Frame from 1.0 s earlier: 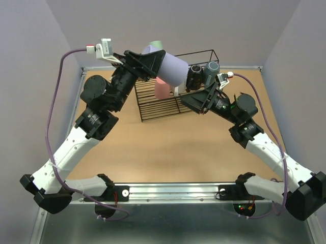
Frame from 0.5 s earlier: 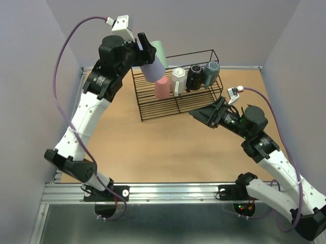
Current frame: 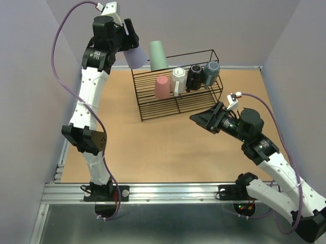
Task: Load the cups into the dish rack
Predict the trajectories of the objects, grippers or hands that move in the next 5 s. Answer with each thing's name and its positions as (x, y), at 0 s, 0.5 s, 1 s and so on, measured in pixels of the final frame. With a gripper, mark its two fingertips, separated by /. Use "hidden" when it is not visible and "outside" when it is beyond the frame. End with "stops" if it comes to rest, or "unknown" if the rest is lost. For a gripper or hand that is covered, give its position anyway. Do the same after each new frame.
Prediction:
lavender cup: (132, 52) (138, 58) (139, 58) stops
robot's left gripper: (124, 41)/(138, 38) (130, 49)/(144, 48) (132, 49)/(145, 48) (135, 50)/(147, 49) (134, 50)/(147, 49) (134, 50)/(147, 49) (134, 59)/(148, 57) (131, 59)/(147, 57) (127, 58)/(143, 56) (108, 58)/(128, 55) (92, 94)/(112, 90)
robot's right gripper: (189, 117)/(195, 122) (184, 117)/(192, 122) (182, 117)/(191, 122) (181, 118)/(190, 123) (181, 118)/(190, 123) (181, 118)/(190, 123) (182, 117)/(191, 122) (183, 117)/(192, 122) (185, 116)/(193, 121) (187, 117)/(195, 120) (209, 115)/(218, 115)

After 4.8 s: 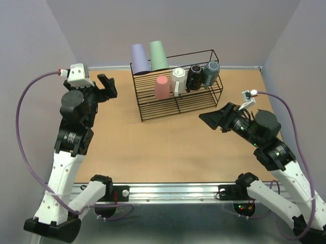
robot's left gripper: (93, 81)/(114, 78) (87, 114)/(105, 107) (86, 127)/(102, 118) (91, 121)/(107, 114) (97, 113)/(113, 110) (98, 115)/(114, 112) stops
robot's right gripper: (199, 115)/(208, 116) (218, 122)/(229, 123) (227, 130)/(238, 133) (230, 133)/(243, 137) (223, 130)/(237, 135) (227, 119)/(244, 126) (223, 127)/(242, 128) (233, 124)/(250, 130) (228, 118)/(244, 123) (226, 114)/(242, 117) (226, 112)/(242, 116)

